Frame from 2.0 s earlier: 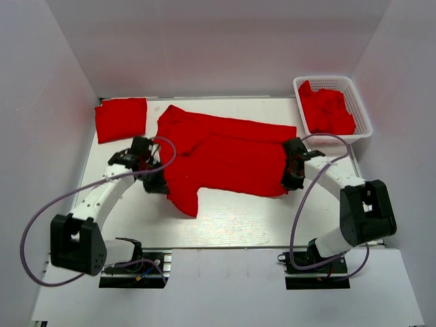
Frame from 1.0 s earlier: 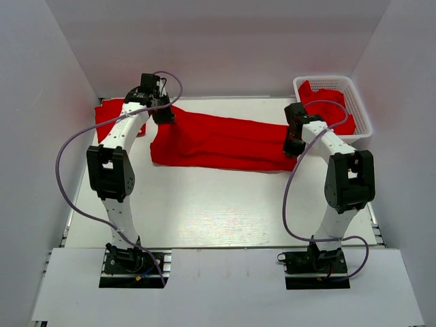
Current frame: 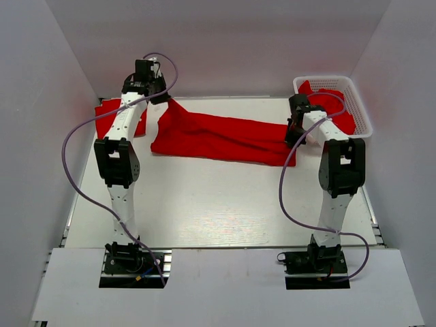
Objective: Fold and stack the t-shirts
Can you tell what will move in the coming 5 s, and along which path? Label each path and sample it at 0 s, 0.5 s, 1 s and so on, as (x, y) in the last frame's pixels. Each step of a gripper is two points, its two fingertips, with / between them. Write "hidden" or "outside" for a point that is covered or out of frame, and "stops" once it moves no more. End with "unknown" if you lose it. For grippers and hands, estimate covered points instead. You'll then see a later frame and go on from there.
robot's left gripper: (171, 100)/(171, 100) (174, 113)/(175, 113) (163, 114)/(180, 110) (173, 139)/(190, 135) (175, 147)/(192, 142) (174, 147)/(190, 142) (171, 147)/(188, 142) (170, 147)/(187, 142) (169, 147)/(187, 142) stops
robot's right gripper: (291, 148)/(291, 148) (290, 139)/(291, 139) (277, 133)/(296, 137) (256, 139)/(274, 141) (240, 143)/(257, 143) (245, 143)/(263, 143) (259, 138)/(278, 138) (249, 144)/(267, 143) (253, 150)/(271, 149) (260, 135)/(279, 136) (261, 131)/(280, 132)

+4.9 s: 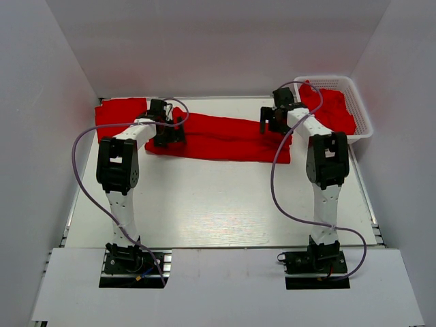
red t-shirt: (216, 137) (215, 138) (219, 145) (219, 154) (216, 160) stops
robot's left gripper: (167, 146)/(185, 143) (165, 133)/(183, 129) (176, 123)/(192, 119) (218, 112)/(230, 108) (225, 112)/(237, 108) (204, 97)/(220, 94) (174, 164)/(194, 162) (176, 218)/(195, 218) (183, 219)/(201, 221) (182, 217)/(202, 219) (182, 215)/(201, 217)
robot's right gripper: (262, 133)/(281, 134) (259, 129)/(277, 129) (260, 148)/(277, 148) (215, 198)/(227, 189) (211, 216)/(223, 206) (220, 198)/(237, 189) (238, 205)/(258, 200) (236, 211)/(256, 206) (236, 218)/(255, 213) stops

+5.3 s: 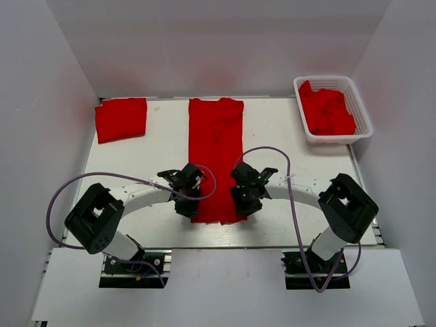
red t-shirt: (217, 161) (216, 156) (216, 151) (215, 145) (215, 141) stops
robot's left gripper: (191, 217)/(197, 217) (194, 220)/(194, 220) (203, 194)/(203, 194) (191, 162)/(191, 162) (193, 145)/(193, 145) (194, 145)/(194, 145) (179, 136)/(199, 134) (175, 147)/(196, 145) (172, 166)/(192, 164) (161, 176)/(182, 172) (159, 178)/(180, 175)
robot's right gripper: (237, 216)/(246, 214) (239, 217)/(239, 217) (233, 194)/(233, 194) (232, 162)/(232, 162) (236, 149)/(236, 149) (237, 143)/(237, 143) (228, 136)/(246, 137) (226, 145)/(244, 143) (196, 155)/(210, 153) (185, 150)/(199, 148) (186, 130)/(202, 128)

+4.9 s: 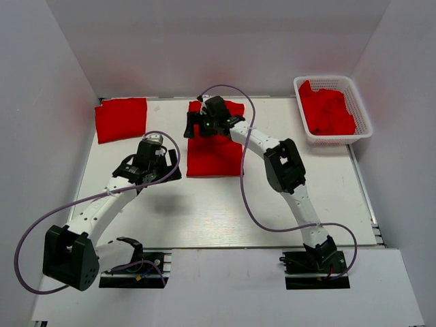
red t-shirt: (215, 139) (215, 139) (215, 139) (215, 139) (215, 139) (216, 143) (218, 157) (218, 159) (218, 157) (217, 152) (215, 150)
robot's left gripper: (159, 178)/(180, 174) (167, 171)/(187, 168) (172, 171)/(192, 169) (174, 174)/(193, 173) (178, 173)/(192, 173) (192, 173)/(192, 173) (186, 186)/(186, 186) (189, 152)/(189, 152) (190, 138)/(190, 138) (191, 130)/(191, 130) (192, 129)/(192, 129)
robot's right gripper: (185, 135)/(200, 133) (211, 138)/(229, 133) (236, 166)/(255, 164) (236, 171)/(256, 171) (235, 173)/(252, 172) (238, 174)/(238, 174) (250, 186)/(250, 186) (255, 163)/(255, 163) (252, 143)/(252, 143) (250, 134)/(250, 134) (247, 134)/(247, 134)

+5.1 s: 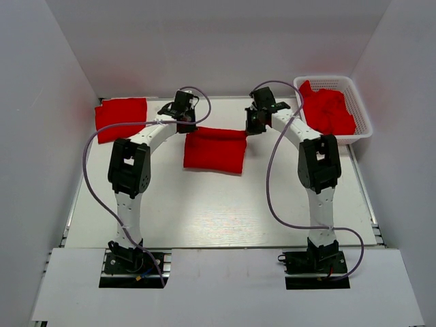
red t-shirt: (215, 150) (215, 149) (215, 149) (215, 148) (214, 148) (212, 147) (195, 126) (166, 115) (144, 112) (129, 112) (123, 114)
robot's left gripper: (192, 130)/(192, 130) (177, 125)/(196, 123) (181, 142)/(200, 143) (182, 149)/(200, 148) (190, 150)/(198, 149) (193, 147)/(193, 147) (180, 112)/(180, 112) (155, 97)/(155, 97) (129, 93)/(129, 93) (111, 92)/(111, 92) (101, 103)/(101, 103)
robot's right gripper: (247, 134)/(247, 134) (238, 124)/(256, 125) (248, 133)/(267, 134) (249, 137)/(268, 138) (251, 138)/(271, 138) (258, 138)/(278, 139) (265, 136)/(286, 137) (262, 132)/(283, 133) (256, 124)/(276, 125) (251, 121)/(271, 122) (247, 122)/(266, 122)

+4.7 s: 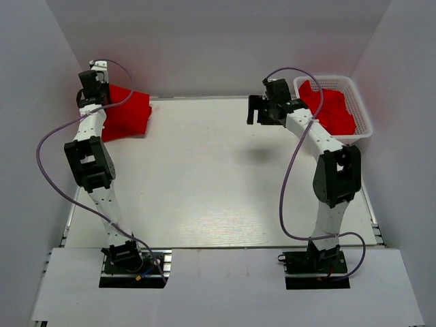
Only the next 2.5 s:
red t-shirt: (125, 112) (122, 116) (119, 118) stops
robot's left gripper: (103, 96)/(103, 96) (99, 106)/(99, 106) (96, 118)/(96, 118) (80, 115)/(99, 108) (138, 105)/(158, 102) (167, 142)/(187, 141)
robot's right gripper: (248, 121)/(268, 122) (246, 122)/(266, 123) (246, 122)/(265, 123) (246, 124)/(265, 125) (251, 129)/(271, 130) (255, 143)/(274, 146)

